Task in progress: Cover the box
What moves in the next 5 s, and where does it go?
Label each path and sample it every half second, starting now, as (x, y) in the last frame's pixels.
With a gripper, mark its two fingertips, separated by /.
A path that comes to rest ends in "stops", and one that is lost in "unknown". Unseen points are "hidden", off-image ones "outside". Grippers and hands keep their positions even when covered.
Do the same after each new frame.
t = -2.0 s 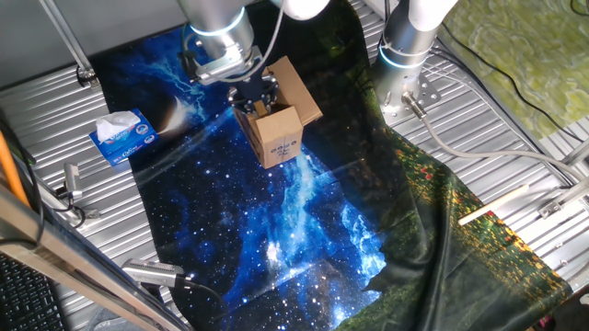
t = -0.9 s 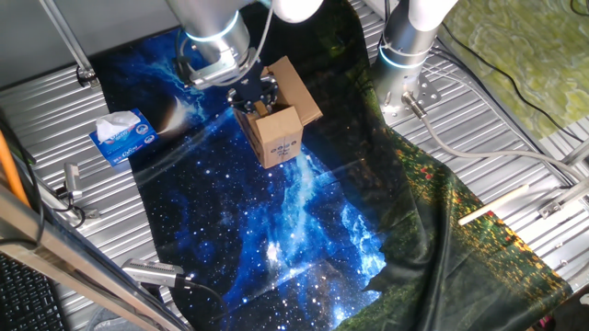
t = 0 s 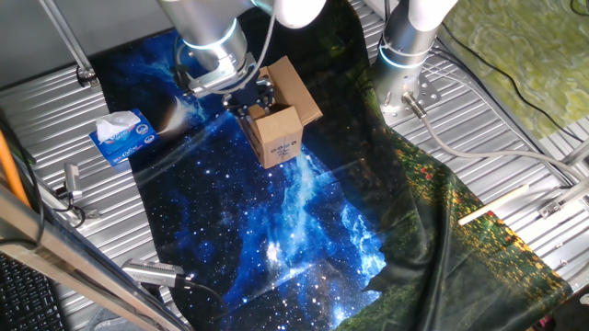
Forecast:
brown cardboard box: (273, 115) (273, 115) (273, 115) (273, 115) (273, 115) (273, 115) (273, 115) (272, 116) (271, 117) (268, 121) (264, 124)
gripper: (262, 115)/(255, 118) (263, 115)/(249, 122) (262, 116)/(248, 123) (261, 117)/(247, 124) (261, 119)/(247, 125) (257, 121)/(249, 125) (256, 122)/(252, 123) (254, 123)/(250, 125) (252, 125)/(248, 127) (249, 127)/(245, 129) (246, 131)/(242, 133)

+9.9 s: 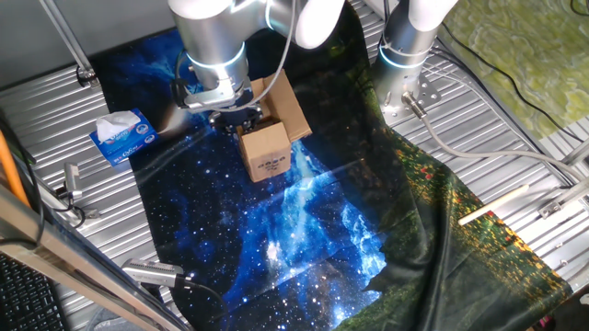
brown cardboard box: (263, 128) (252, 136) (243, 141) (239, 145) (237, 147) (235, 148) (232, 150) stops
gripper: (244, 136)/(239, 138) (233, 142)/(229, 144) (222, 150)/(218, 151) (219, 153)/(215, 154) (215, 156)/(211, 158) (213, 158)/(210, 160) (212, 160)/(208, 161) (212, 160)/(208, 161) (213, 159)/(205, 163) (217, 155)/(202, 162) (222, 145)/(207, 153)

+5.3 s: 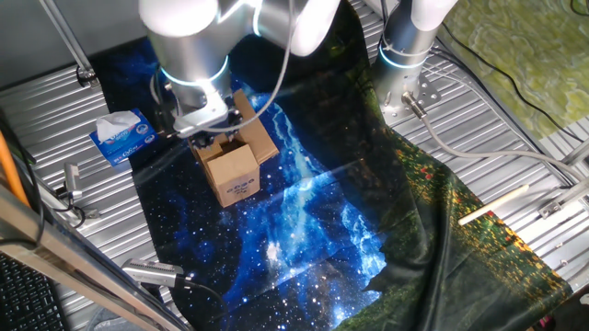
gripper: (228, 139)/(212, 147) (250, 124)/(234, 131) (263, 119)/(248, 125) (267, 119)/(252, 125) (268, 119)/(253, 125) (268, 120)/(253, 125) (261, 122)/(246, 127) (261, 123)/(246, 127) (258, 124)/(243, 127) (255, 125)/(240, 128) (251, 126)/(236, 130)

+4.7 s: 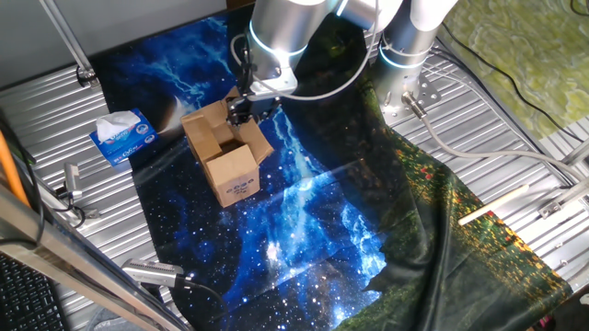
gripper: (253, 125)/(238, 129) (250, 127)/(235, 130) (245, 129)/(229, 133) (240, 131)/(225, 135) (238, 133)/(222, 137) (237, 134)/(221, 138) (237, 133)/(221, 138) (241, 130)/(225, 134) (236, 133)/(226, 136) (236, 133)/(228, 135) (234, 141)/(226, 143)

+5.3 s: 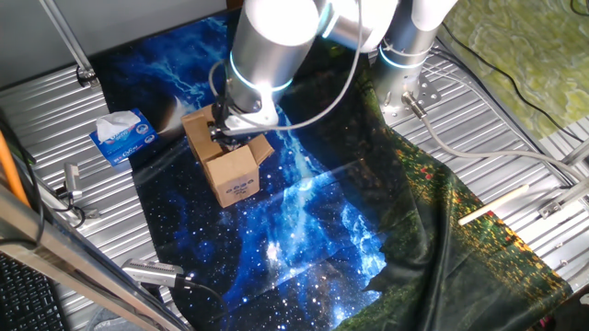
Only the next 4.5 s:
gripper: (232, 148)/(231, 148) (233, 155)/(233, 155) (232, 160)/(232, 160) (232, 161)/(232, 161) (233, 160)/(233, 160) (236, 163)/(236, 163) (237, 165)/(237, 165) (237, 165)/(237, 165) stops

